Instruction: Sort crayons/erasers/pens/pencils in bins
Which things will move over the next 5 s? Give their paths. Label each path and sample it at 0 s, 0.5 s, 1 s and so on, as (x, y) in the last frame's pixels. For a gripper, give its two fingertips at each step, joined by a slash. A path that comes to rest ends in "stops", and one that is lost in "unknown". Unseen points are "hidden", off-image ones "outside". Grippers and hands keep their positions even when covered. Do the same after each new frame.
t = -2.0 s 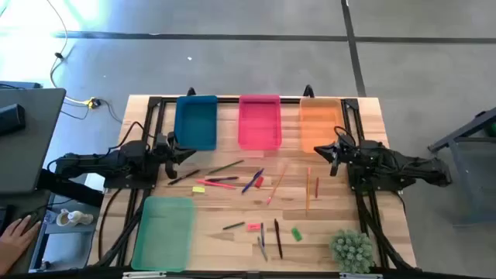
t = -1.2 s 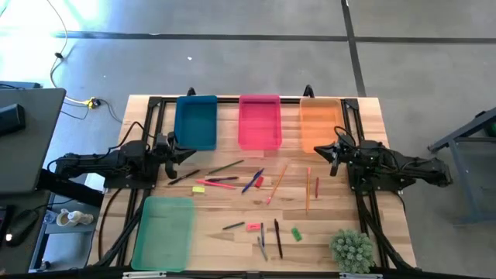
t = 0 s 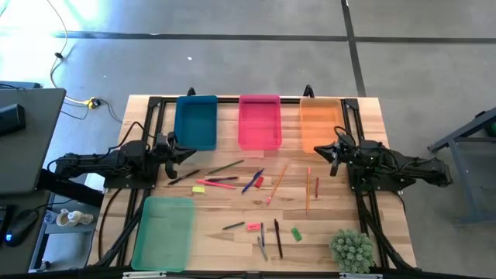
robot's left gripper: (196, 151)/(196, 151) (196, 151)/(196, 151) (195, 147)/(195, 147) (195, 147)/(195, 147) (196, 148)/(196, 151) (189, 138)/(188, 143) (189, 140)/(190, 144) (183, 156)/(186, 160) (185, 163)/(189, 167) (184, 170)/(188, 175) (182, 175)/(186, 180)

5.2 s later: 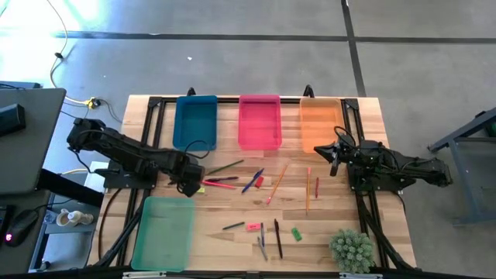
black pen: (184, 177) (184, 177) (184, 177) (186, 178) (188, 179) (191, 177) (201, 160) (200, 132) (196, 123) (194, 119) (193, 126)
robot's left gripper: (180, 177)/(185, 182) (180, 175)/(184, 180) (181, 177)/(184, 181) (182, 178)/(183, 179) (183, 179)/(184, 179) (191, 180)/(191, 181) (203, 161)/(203, 161) (200, 132)/(201, 133) (199, 124)/(199, 124) (193, 121)/(193, 121) (192, 129)/(192, 129)

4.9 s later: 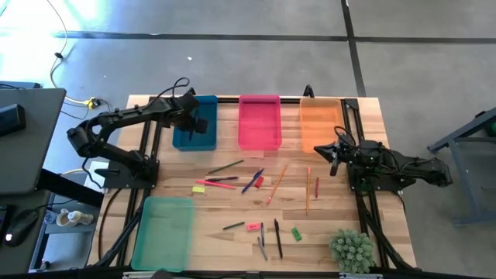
robot's left gripper: (192, 128)/(192, 128) (189, 128)/(192, 128) (191, 125)/(196, 126) (196, 110)/(201, 113) (205, 129)/(209, 132) (207, 134)/(210, 138) (207, 135)/(210, 140) stops
robot's right gripper: (313, 148)/(313, 148) (314, 147)/(314, 147) (314, 145)/(314, 145) (318, 137)/(318, 137) (313, 147)/(313, 147) (311, 164)/(311, 164) (307, 170)/(313, 170) (308, 174)/(314, 174) (305, 171)/(312, 171) (309, 173)/(312, 173) (306, 172)/(306, 172)

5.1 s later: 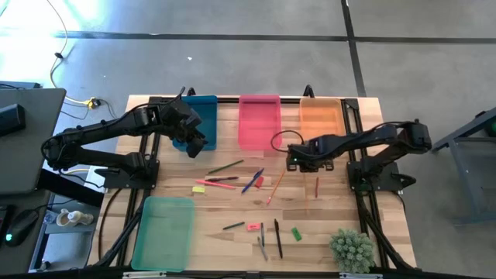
orange pencil: (305, 190) (301, 163) (312, 125) (320, 112) (321, 124) (318, 129) stops
robot's left gripper: (205, 137)/(208, 142) (205, 137)/(208, 142) (204, 134)/(207, 139) (202, 132)/(208, 137) (203, 136)/(209, 140) (206, 145)/(211, 151) (208, 156)/(211, 163) (210, 156)/(210, 165) (217, 166)/(217, 175) (229, 167)/(231, 176) (232, 172)/(233, 180)
robot's right gripper: (303, 170)/(304, 170) (298, 136)/(298, 136) (307, 101)/(307, 101) (312, 96)/(312, 96) (311, 109)/(311, 109) (310, 112)/(312, 111) (313, 113)/(318, 111) (302, 120)/(307, 118) (302, 128)/(307, 126) (308, 125)/(313, 122) (309, 125)/(313, 121)

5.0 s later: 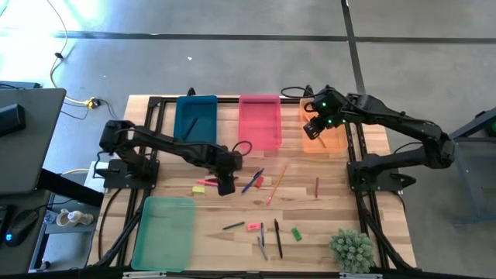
dark purple pen: (222, 179) (222, 179) (222, 179) (221, 178) (215, 164) (202, 141) (191, 127) (192, 126) (193, 125) (196, 125) (203, 130)
robot's left gripper: (232, 172)/(233, 180) (231, 172)/(232, 180) (232, 174)/(232, 177) (232, 176)/(232, 177) (231, 164)/(231, 165) (213, 124)/(213, 125) (201, 110)/(201, 111) (199, 113)/(200, 113) (198, 115)/(198, 115) (197, 115)/(200, 117) (197, 108)/(201, 112)
robot's right gripper: (309, 125)/(313, 121) (309, 125)/(313, 121) (309, 124)/(313, 121) (309, 124)/(313, 121) (309, 124)/(313, 121) (309, 124)/(313, 121) (309, 124)/(313, 121) (307, 123)/(312, 121) (297, 140)/(302, 138) (292, 159)/(297, 157) (292, 172)/(298, 171)

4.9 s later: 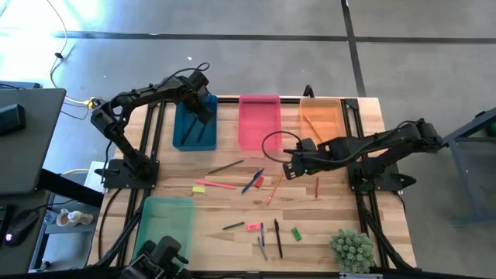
robot's left gripper: (197, 111)/(201, 115) (205, 110)/(208, 113) (204, 141)/(206, 145) (203, 151)/(205, 155) (202, 157)/(204, 161) (201, 162)/(203, 167) (201, 162)/(203, 167) (198, 162)/(200, 167) (189, 164)/(191, 169) (188, 160)/(190, 166) (189, 155)/(191, 161)
robot's right gripper: (292, 169)/(297, 168) (290, 186)/(295, 185) (284, 202)/(289, 200) (291, 220)/(296, 216) (292, 232)/(301, 225) (293, 239)/(301, 231) (298, 238)/(303, 233) (301, 235)/(303, 233) (299, 237)/(301, 235) (291, 233)/(293, 232) (276, 205)/(278, 204)

